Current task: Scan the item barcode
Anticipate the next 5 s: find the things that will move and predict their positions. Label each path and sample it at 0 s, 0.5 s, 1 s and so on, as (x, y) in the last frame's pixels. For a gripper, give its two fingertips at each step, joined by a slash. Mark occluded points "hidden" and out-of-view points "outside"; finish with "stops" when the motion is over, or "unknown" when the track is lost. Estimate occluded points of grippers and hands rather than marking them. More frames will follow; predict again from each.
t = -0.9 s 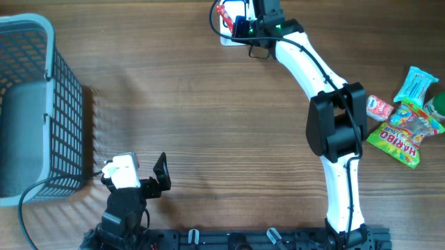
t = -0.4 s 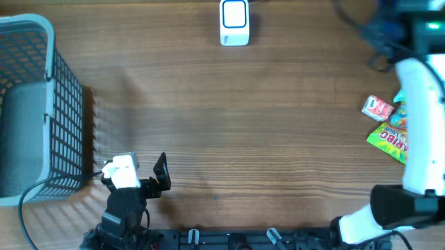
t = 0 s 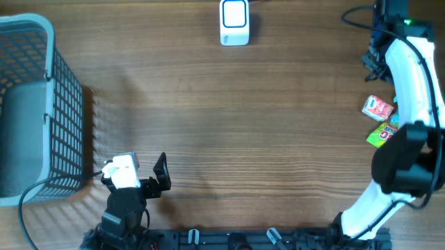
robot's left gripper: (127, 159)/(163, 156) (127, 159)/(163, 156) (127, 159)/(163, 156) (127, 159)/(163, 156) (127, 159)/(163, 156) (127, 159)/(163, 156) (127, 159)/(163, 156) (127, 159)/(163, 156) (124, 140)/(159, 137) (107, 137)/(139, 127) (113, 136)/(148, 129)
robot's right gripper: (390, 75)/(390, 75) (368, 65)/(392, 87) (388, 67)/(417, 97) (411, 117)/outside (360, 118)/(397, 114) (349, 117)/(378, 122) (340, 122)/(368, 131) stops

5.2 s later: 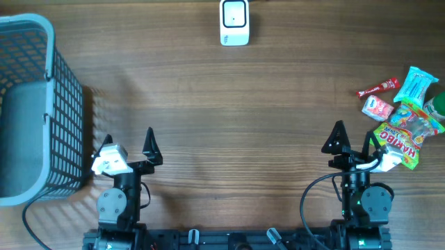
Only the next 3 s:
robot's right gripper: (339, 122)/(368, 131) (339, 122)/(368, 131) (328, 125)/(365, 128) (324, 127)/(364, 126) stops

